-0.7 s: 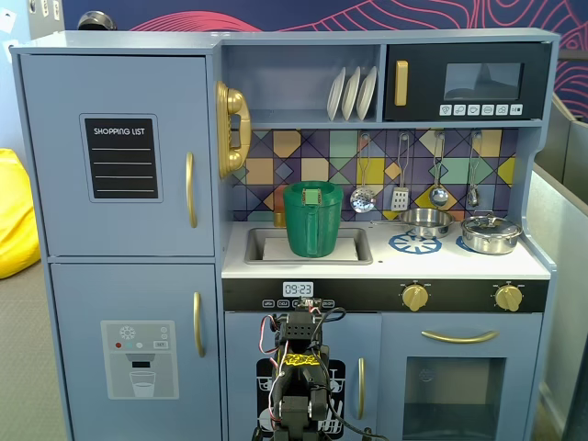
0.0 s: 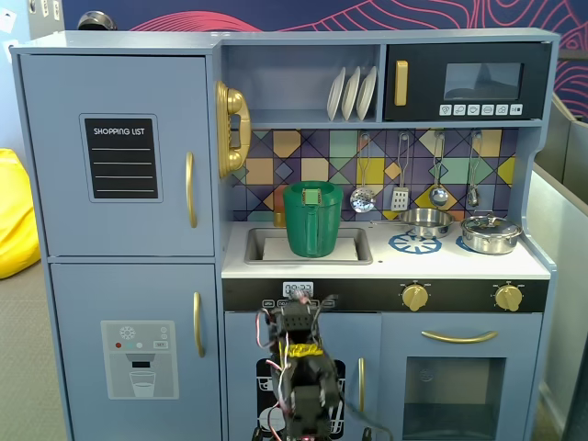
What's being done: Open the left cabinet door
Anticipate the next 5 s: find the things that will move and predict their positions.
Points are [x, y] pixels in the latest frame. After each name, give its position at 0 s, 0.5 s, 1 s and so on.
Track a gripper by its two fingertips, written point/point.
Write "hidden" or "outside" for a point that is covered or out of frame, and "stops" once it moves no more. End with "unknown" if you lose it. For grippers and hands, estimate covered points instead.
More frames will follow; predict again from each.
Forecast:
blue shopping-list door with gold handle: [120, 155] [120, 155] [120, 155] [120, 155] [120, 155] [118, 158] [114, 163] [113, 164] [113, 164] [112, 164] [98, 171]
gripper: [300, 383]/[299, 383] [254, 265]/[253, 265] [230, 215]/[220, 217] [209, 201]/[193, 204] [194, 195]/[179, 199] [170, 198]/[159, 204] [154, 195]/[145, 202] [192, 206]/[183, 212] [242, 203]/[233, 206] [206, 203]/[199, 206] [172, 210]/[166, 214]

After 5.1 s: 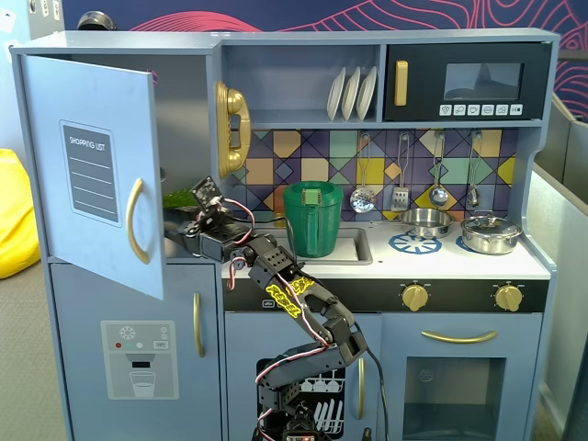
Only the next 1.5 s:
gripper: [163, 211]/[159, 216] [174, 213]/[171, 216] [291, 272]/[286, 273] [307, 365]/[305, 365]

